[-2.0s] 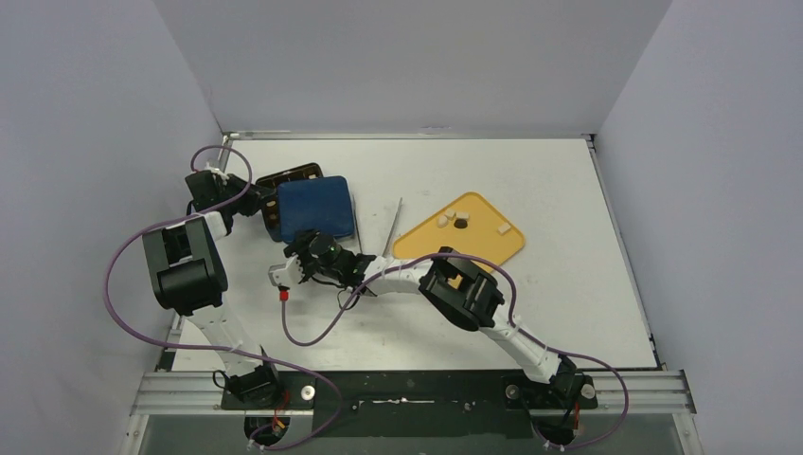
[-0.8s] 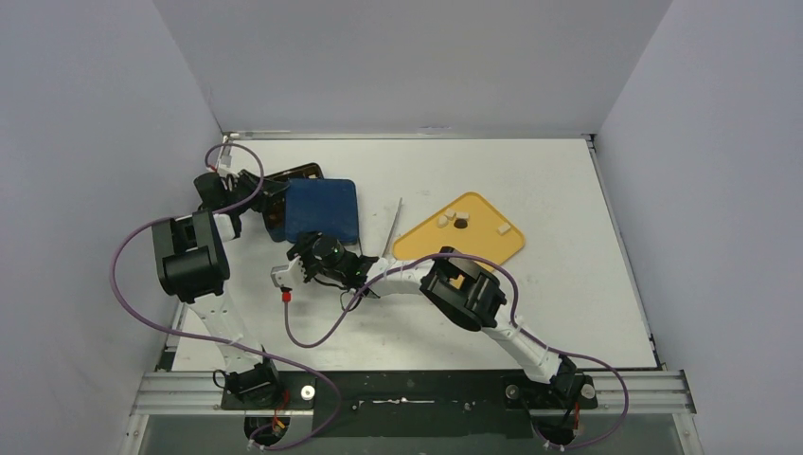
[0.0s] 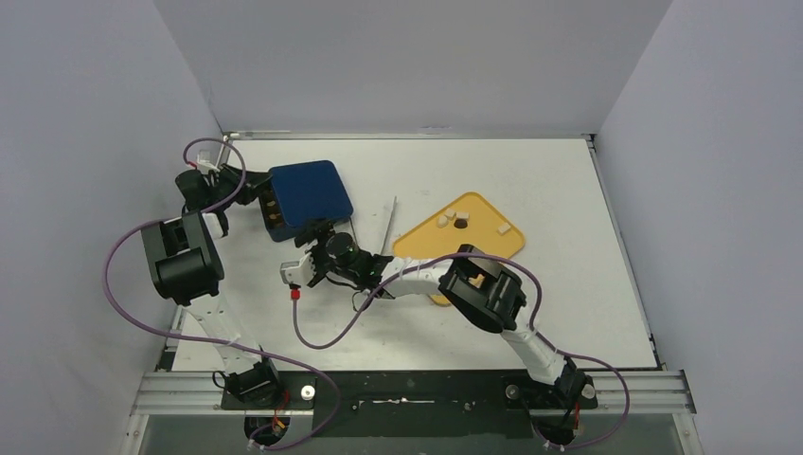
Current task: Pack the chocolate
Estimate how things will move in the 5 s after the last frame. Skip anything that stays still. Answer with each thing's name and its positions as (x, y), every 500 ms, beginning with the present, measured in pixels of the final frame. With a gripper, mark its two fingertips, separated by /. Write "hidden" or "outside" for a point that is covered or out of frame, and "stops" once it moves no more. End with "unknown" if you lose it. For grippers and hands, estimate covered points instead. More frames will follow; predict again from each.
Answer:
blue tin lid: (310, 195) (304, 195) (298, 196) (294, 196) stops
robot's left gripper: (271, 176)/(271, 175) (256, 179)/(257, 177) (254, 187)/(255, 185) (249, 191)/(252, 186) (244, 199)/(253, 185) (244, 193)/(256, 179) (246, 186)/(258, 172) (242, 172)/(255, 159) (245, 175)/(257, 162) stops
robot's right gripper: (312, 246)/(307, 222) (321, 198)/(335, 170) (333, 177)/(345, 170) (334, 187)/(342, 184) (330, 186)/(339, 183) (327, 207)/(343, 199) (321, 220)/(335, 197) (324, 226)/(336, 201) (323, 221)/(334, 199) (318, 214)/(327, 196) (314, 223)/(326, 197)

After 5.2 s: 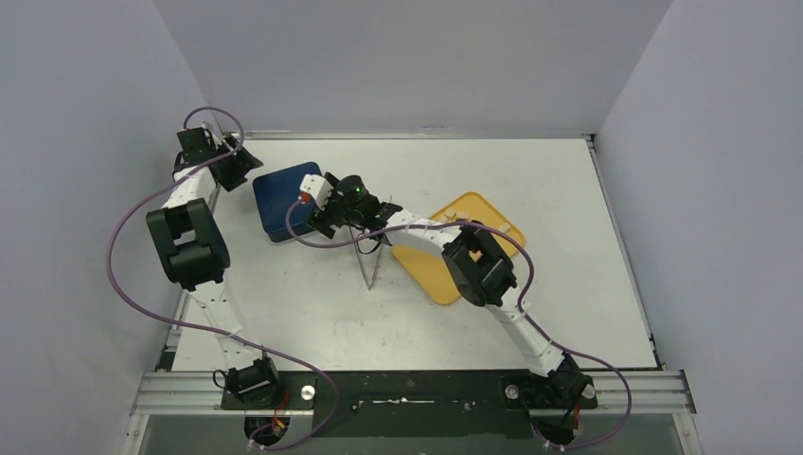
robot's left gripper: (249, 178)/(261, 165) (249, 178)/(261, 165) (250, 178)/(263, 165) (250, 178)/(263, 165) (251, 177)/(264, 165) (253, 177)/(266, 164) (247, 182)/(262, 168) (252, 185)/(265, 173) (252, 192)/(266, 179) (255, 195)/(268, 183) (260, 192)/(266, 185)
robot's right gripper: (314, 223)/(325, 198) (315, 222)/(324, 200) (314, 222)/(322, 203) (312, 221)/(322, 202) (312, 219)/(322, 200) (315, 213)/(327, 197) (314, 216)/(331, 196) (322, 204)/(333, 197) (317, 186)/(331, 183) (321, 190)/(336, 188) (320, 193)/(330, 192)

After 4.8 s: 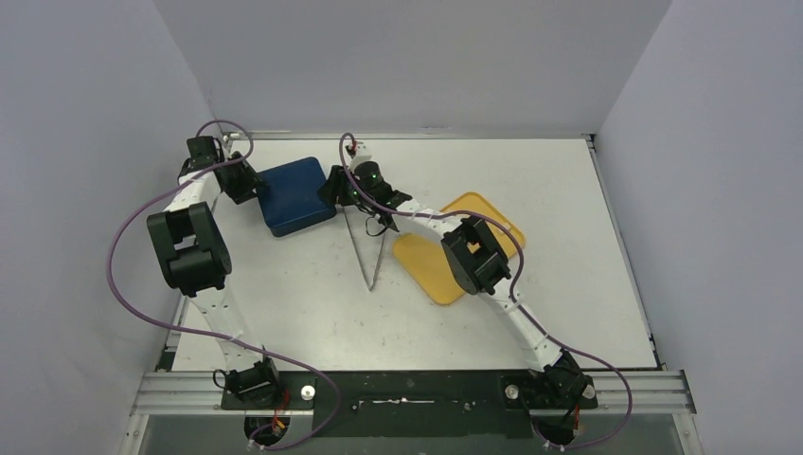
blue tin lid: (296, 192) (295, 190) (293, 192) (293, 193) (294, 193) (295, 192) (295, 192) (294, 196) (292, 201) (288, 211) (285, 216)
robot's left gripper: (259, 193)/(267, 185) (258, 187)/(265, 181) (254, 188)/(261, 181) (248, 190)/(260, 179) (250, 200)/(260, 190) (254, 199)/(262, 191) (258, 193)/(264, 187) (255, 196)/(265, 185) (254, 207)/(266, 194) stops
robot's right gripper: (320, 193)/(332, 192) (321, 191)/(329, 190) (319, 187)/(327, 185) (318, 184)/(327, 182) (321, 187)/(328, 185) (321, 190)/(328, 188) (322, 186)/(324, 185) (319, 185)/(326, 183) (329, 199)/(343, 185) (326, 226)/(336, 200) (321, 223)/(331, 200)

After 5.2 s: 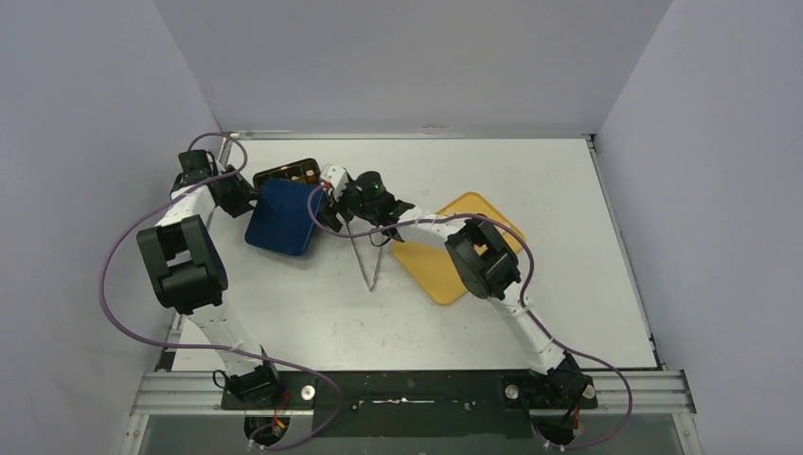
blue tin lid: (284, 217) (268, 220) (246, 222) (234, 223) (237, 220) (243, 219) (254, 217) (260, 210) (262, 204) stops
robot's left gripper: (256, 205)/(263, 198) (257, 201)/(264, 193) (258, 203)/(265, 196) (256, 198)/(263, 191) (260, 197)/(266, 190) (267, 196)/(273, 189) (281, 194)/(287, 187) (288, 192)/(294, 186) (290, 189)/(296, 182) (293, 188)/(299, 181) (298, 188)/(304, 181)
robot's right gripper: (319, 217)/(330, 195) (314, 184)/(330, 170) (319, 203)/(332, 200) (285, 228)/(296, 226) (286, 209)/(295, 208) (294, 199)/(303, 198) (290, 197)/(299, 196) (303, 202)/(312, 202) (309, 214)/(321, 205) (301, 226)/(306, 206) (288, 226)/(289, 207)

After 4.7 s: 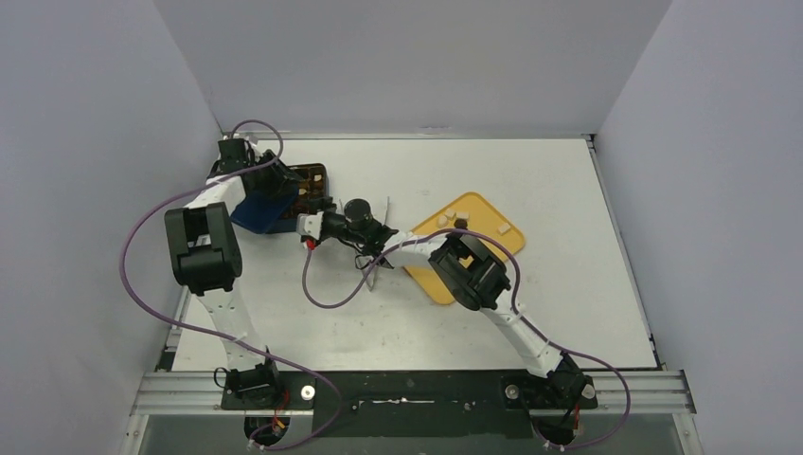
blue tin lid: (265, 204) (265, 202) (265, 202) (263, 201) (260, 201) (255, 200) (250, 199) (246, 199) (243, 199) (245, 199) (260, 199)
robot's left gripper: (297, 188)/(303, 181) (298, 187)/(304, 180) (298, 185)/(304, 178) (291, 183)/(298, 176) (287, 184)/(295, 178) (300, 189)/(309, 184) (291, 178)/(304, 174) (257, 184)/(275, 187) (254, 186)/(271, 190) (253, 178)/(255, 178) (280, 163)/(282, 164)
robot's right gripper: (296, 224)/(298, 204) (305, 233)/(311, 216) (312, 219)/(323, 207) (320, 219)/(331, 209) (323, 219)/(334, 210) (324, 218)/(334, 211) (328, 217)/(338, 210) (332, 215)/(342, 208) (342, 212)/(351, 205) (344, 209)/(354, 202) (349, 212)/(359, 205)

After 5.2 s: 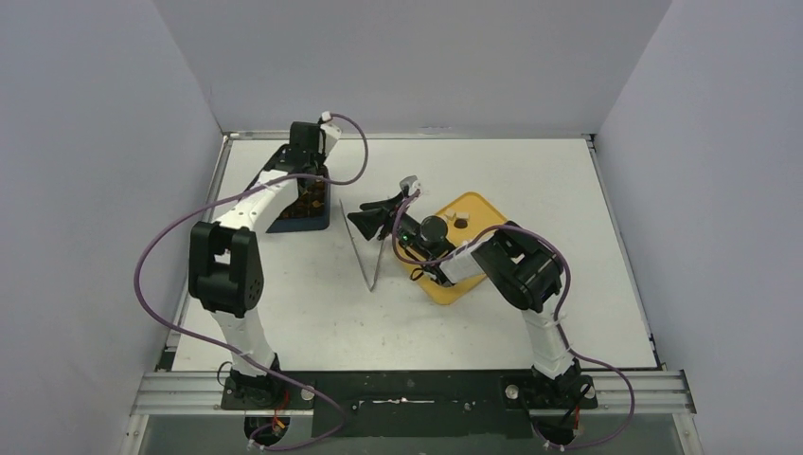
blue tin lid: (265, 199) (279, 199) (284, 201) (288, 204) (292, 207) (260, 213) (238, 218) (239, 218) (239, 226) (239, 234) (236, 248)
dark blue chocolate box: (295, 197) (309, 204) (317, 210) (322, 212) stops
robot's left gripper: (296, 169)/(298, 170) (316, 184)/(317, 185) (318, 191)/(320, 193) (318, 170)/(321, 171) (321, 175)/(324, 175) (325, 190)/(325, 190) (272, 185)/(289, 180) (242, 204)/(266, 198) (239, 165)/(257, 160) (249, 184)/(264, 179) (265, 234)/(277, 227)
robot's right gripper: (351, 213)/(360, 205) (361, 222)/(372, 215) (377, 216)/(385, 216) (364, 215)/(373, 215) (305, 214)/(316, 214) (305, 219)/(315, 220) (314, 226)/(324, 227) (328, 215)/(341, 214) (342, 214)/(355, 210) (345, 212)/(358, 208) (363, 209)/(376, 206)

